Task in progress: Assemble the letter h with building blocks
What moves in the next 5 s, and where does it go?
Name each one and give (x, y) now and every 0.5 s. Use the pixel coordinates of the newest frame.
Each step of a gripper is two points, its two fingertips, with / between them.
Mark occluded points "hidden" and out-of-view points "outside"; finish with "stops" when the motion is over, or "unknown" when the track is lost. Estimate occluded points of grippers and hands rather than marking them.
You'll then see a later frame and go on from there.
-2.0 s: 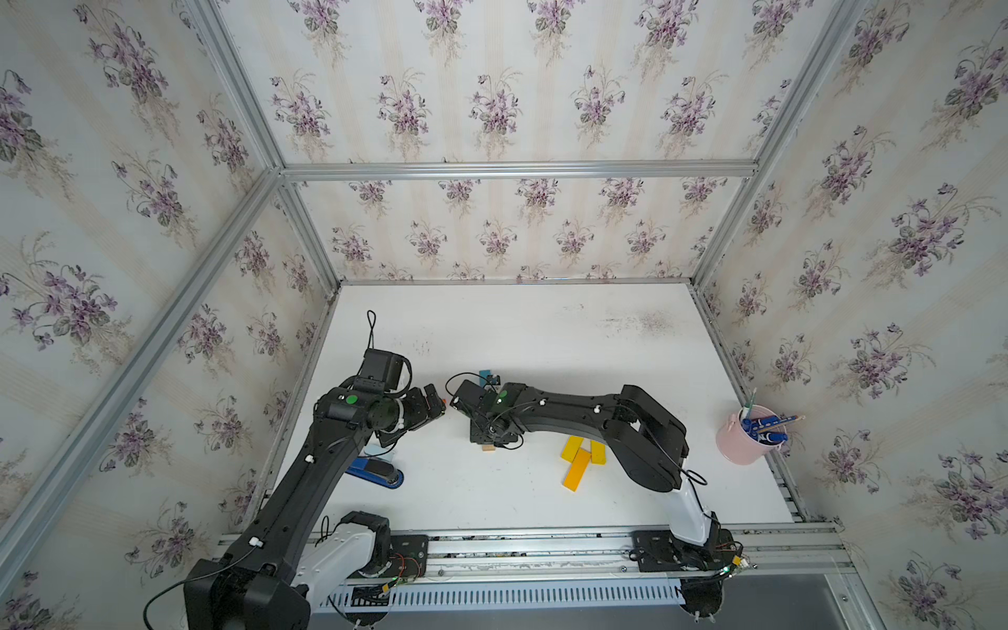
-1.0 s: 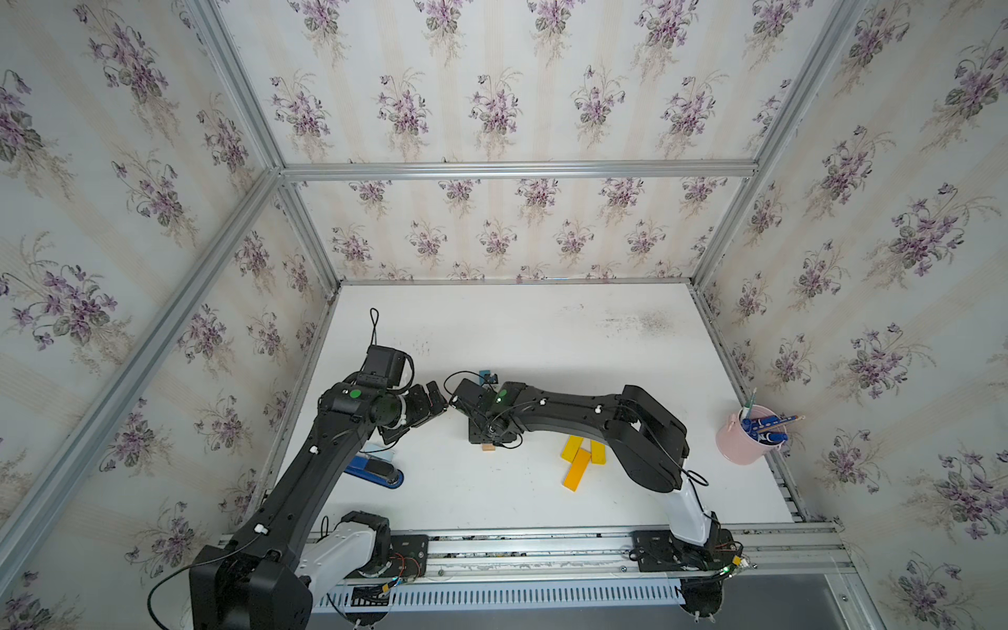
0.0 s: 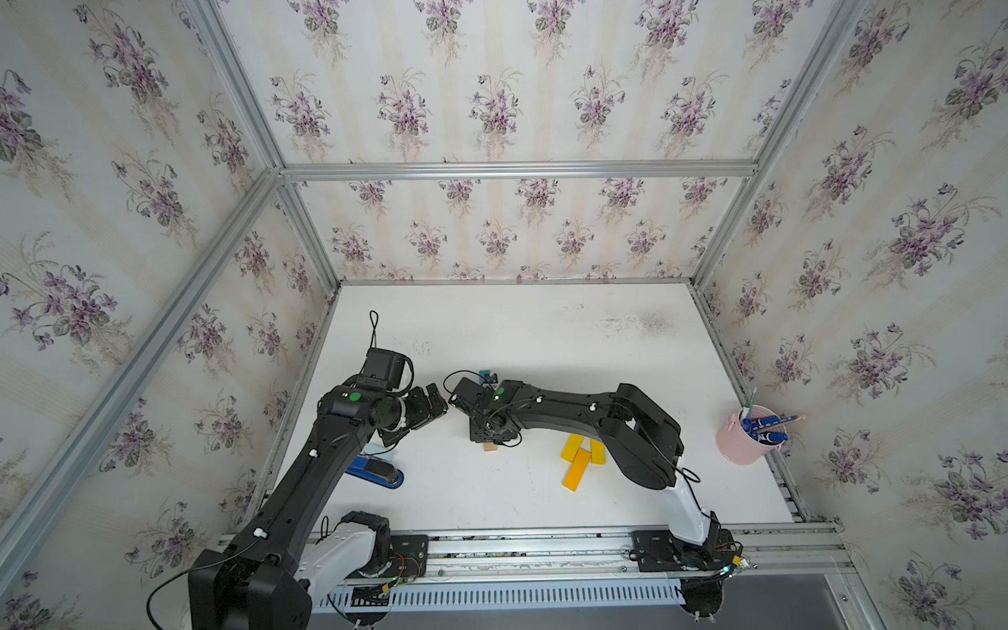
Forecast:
orange block: hidden hidden hidden hidden (428, 404) (431, 403) (460, 410) (500, 432) (524, 447) stops
robot's left gripper: (410, 428)/(447, 407) (410, 428)/(447, 407) (409, 429)/(446, 407) (415, 430)/(449, 407) (416, 417)/(444, 397) (422, 410)/(433, 403) (431, 411)/(443, 405) (517, 441)/(529, 441) (511, 436)/(546, 434) (411, 405)/(452, 387) (414, 416)/(453, 396)
robot's right gripper: (482, 432)/(495, 431) (481, 431)/(494, 430) (473, 423)/(495, 422) (502, 394)/(527, 394) (520, 402)/(545, 403) (525, 403)/(549, 405) (558, 396)/(581, 400) (594, 396)/(616, 405) (571, 416)/(595, 423) (519, 442)/(544, 444) (516, 446)/(531, 446)

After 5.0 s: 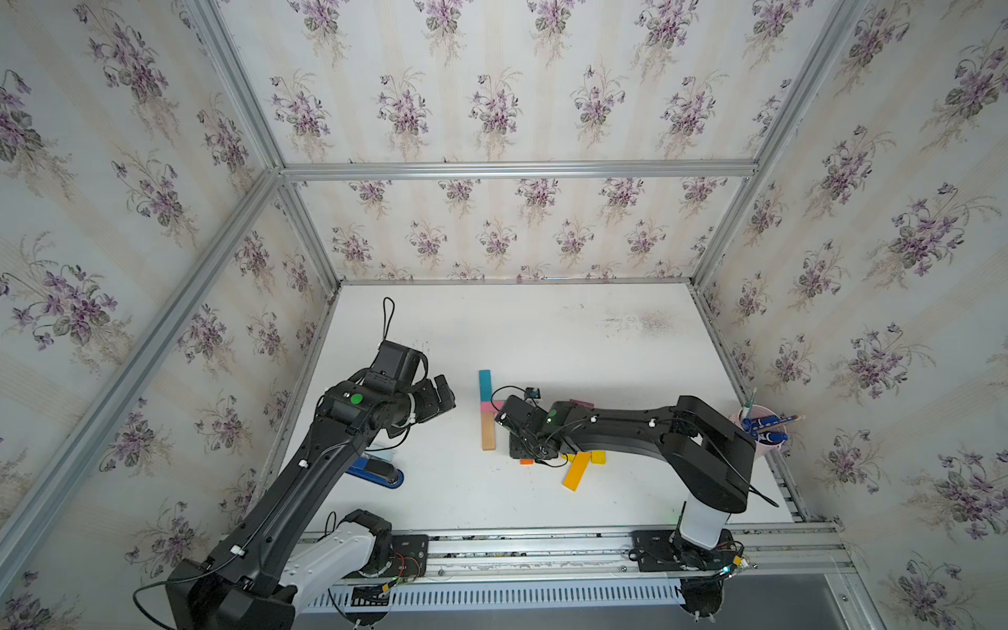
robot's right gripper: (516, 446)/(531, 447) (521, 438)/(533, 438) (519, 433)/(530, 433) (519, 430)/(530, 430) (520, 428)/(530, 429) (519, 428)/(530, 428) (518, 429)/(534, 429) (518, 429)/(532, 429) (517, 428)/(531, 429) (510, 395)/(540, 396) (591, 414)/(619, 423)

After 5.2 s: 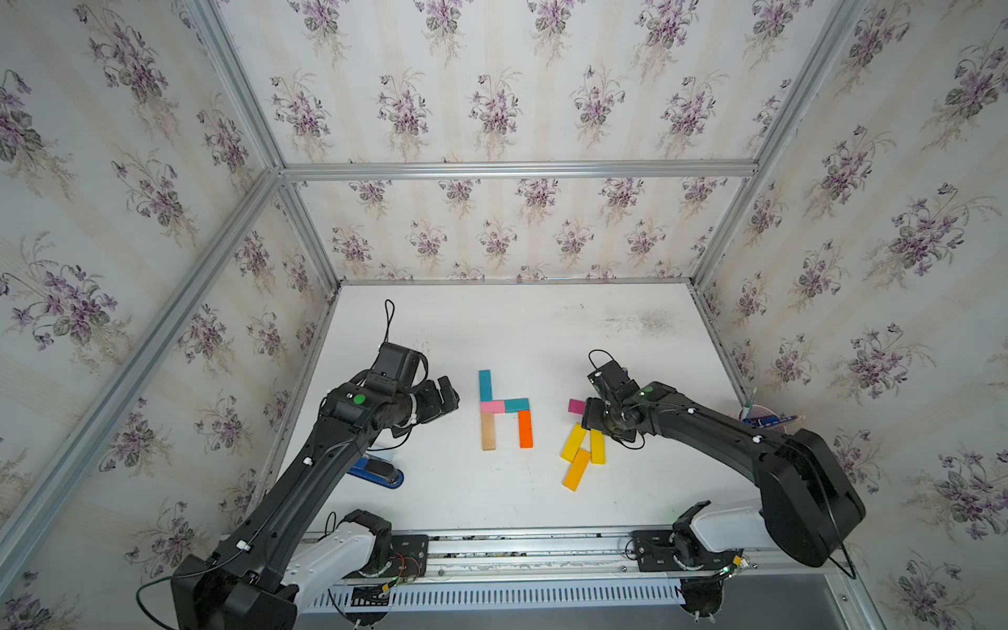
yellow block: (597, 446) (597, 446) (600, 444) (589, 412) (564, 373) (561, 383) (559, 383) (559, 383) (559, 383) hidden hidden
robot's right gripper: (585, 420)/(612, 428) (583, 431)/(607, 437) (597, 444)/(611, 448) (585, 397)/(594, 399) (554, 370)/(563, 371) (548, 381)/(566, 382) (549, 375)/(569, 375) (567, 401)/(592, 406) (570, 406)/(595, 411) (557, 414)/(577, 415) (552, 407)/(572, 409)

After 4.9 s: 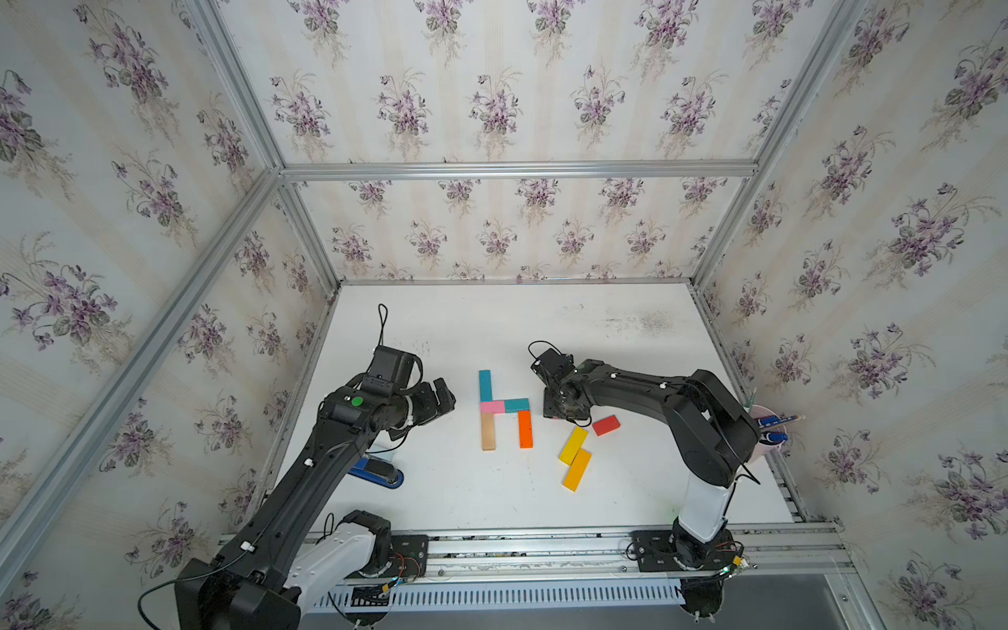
robot's right gripper: (551, 409)/(572, 411) (554, 404)/(574, 407) (560, 403)/(580, 406) (563, 407)/(584, 409) (560, 401)/(581, 401) (557, 400)/(578, 400) (556, 400)/(578, 400) (554, 400)/(584, 401) (590, 405)/(629, 414) (590, 408)/(623, 418) (580, 424)/(609, 428)

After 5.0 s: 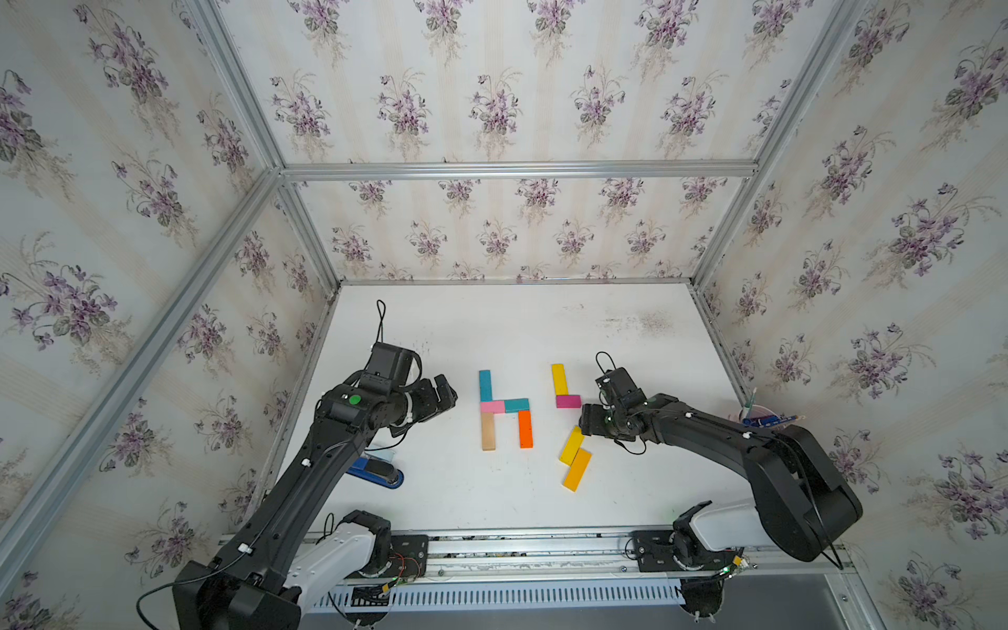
robot's right gripper: (580, 424)/(609, 428) (587, 424)/(609, 426) (597, 403)/(618, 407) (587, 397)/(614, 401) (596, 389)/(622, 398) (597, 396)/(614, 403) (593, 394)/(610, 400) (589, 390)/(609, 398) stops

